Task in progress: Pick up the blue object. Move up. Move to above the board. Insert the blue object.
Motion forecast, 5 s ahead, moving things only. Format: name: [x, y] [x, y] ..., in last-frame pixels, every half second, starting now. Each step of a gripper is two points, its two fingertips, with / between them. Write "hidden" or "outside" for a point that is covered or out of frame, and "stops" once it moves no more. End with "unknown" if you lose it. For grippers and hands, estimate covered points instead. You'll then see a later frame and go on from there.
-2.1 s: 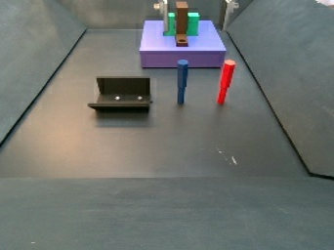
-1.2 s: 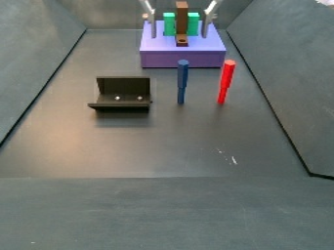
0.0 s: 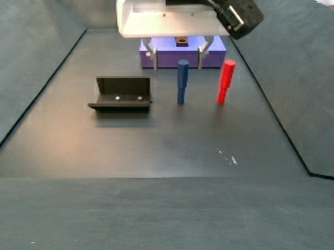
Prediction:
blue peg: [182, 81] [181, 81] [180, 82] [183, 82] [184, 77] [183, 62] [186, 19] [189, 1] hidden hidden hidden
gripper: [156, 68]/[196, 67] [158, 78]/[196, 77] [171, 78]/[188, 78] [172, 79]/[190, 79] [173, 78]/[190, 78] [171, 63]/[189, 63] [173, 5]/[196, 5] outside outside outside outside

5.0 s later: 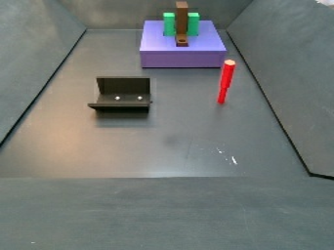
blue peg: hidden hidden hidden [179, 1] [179, 3] [179, 5] [179, 6] [179, 7] [178, 9] [178, 12] [178, 14]
gripper: outside outside outside outside outside outside outside [171, 0]/[183, 0] [171, 3]/[183, 3] [172, 9]/[184, 9] [172, 10]/[184, 10]

